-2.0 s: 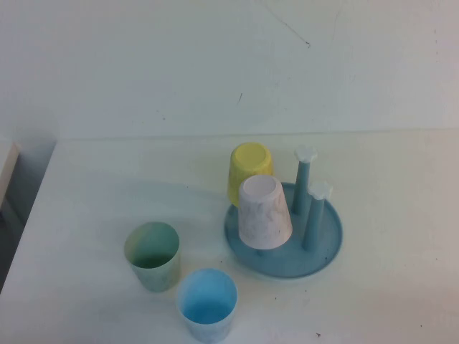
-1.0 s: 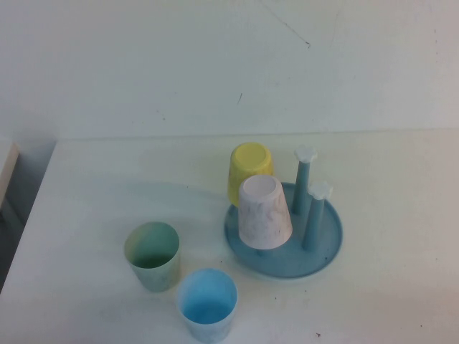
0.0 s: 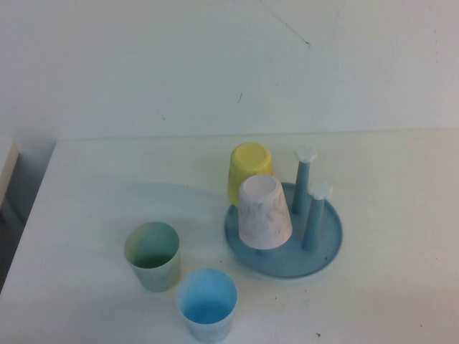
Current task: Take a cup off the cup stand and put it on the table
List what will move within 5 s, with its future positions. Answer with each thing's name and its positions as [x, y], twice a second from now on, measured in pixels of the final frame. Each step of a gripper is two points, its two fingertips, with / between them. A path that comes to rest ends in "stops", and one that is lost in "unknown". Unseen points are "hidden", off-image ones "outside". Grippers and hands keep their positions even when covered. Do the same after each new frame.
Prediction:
robot's left gripper: outside outside outside outside outside outside outside [31, 308]/[31, 308] [74, 210]/[74, 210] [123, 164]/[123, 164] [222, 166]/[234, 178]

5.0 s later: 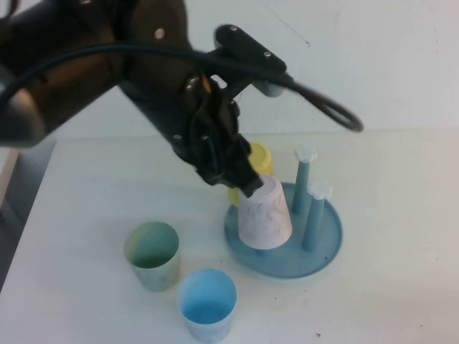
pale pink cup: [265, 213] [265, 213] [265, 212] [264, 204] [262, 185] [259, 166] [291, 205] [303, 200] [302, 165] [302, 149] [302, 149]
robot's left gripper: [222, 166]/[234, 178] [237, 171]/[279, 197] [242, 182]/[284, 204] [248, 191]/[282, 208] [243, 150]/[281, 168] [234, 137]/[276, 155] [266, 187]/[308, 197] [287, 201]/[316, 188] [276, 159]/[289, 132] [277, 155]/[289, 123] [277, 156]/[289, 122]
robot's right gripper: outside outside outside outside outside outside outside outside [455, 266]/outside [364, 223]/[369, 191] [330, 193]/[333, 165]

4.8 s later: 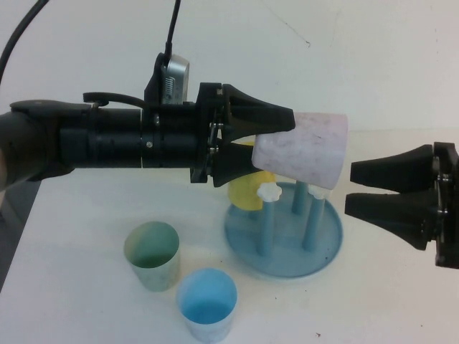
pale pink cup: [302, 149] [302, 149] [304, 145] [306, 140] [361, 157] [423, 198] [456, 237] [444, 238] stops
robot's left gripper: [277, 156]/[289, 122] [277, 156]/[289, 122] [277, 152]/[289, 120] [274, 145]/[289, 111] [215, 123]/[222, 106] [211, 154]/[211, 154] [177, 161]/[177, 161] [108, 123]/[108, 123] [108, 128]/[108, 128] [89, 125]/[89, 125] [36, 222]/[36, 222]
robot's right gripper: [348, 202]/[351, 174] [307, 177]/[310, 157] [303, 167]/[303, 166] [303, 167]/[304, 165] [355, 177]/[356, 175] outside outside [437, 257]/[438, 256] [422, 259]/[436, 244] [435, 177]/[448, 164] [404, 189]/[408, 180]

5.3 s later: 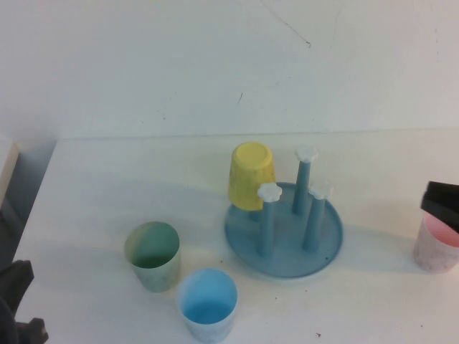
robot's left gripper: [33, 269]/[33, 269] [44, 303]/[44, 303] [66, 343]/[66, 343] outside outside outside outside outside outside [29, 314]/[29, 314] outside
robot's right gripper: [422, 195]/[422, 195] [449, 198]/[449, 198] [450, 197]/[450, 197] outside outside outside outside stops

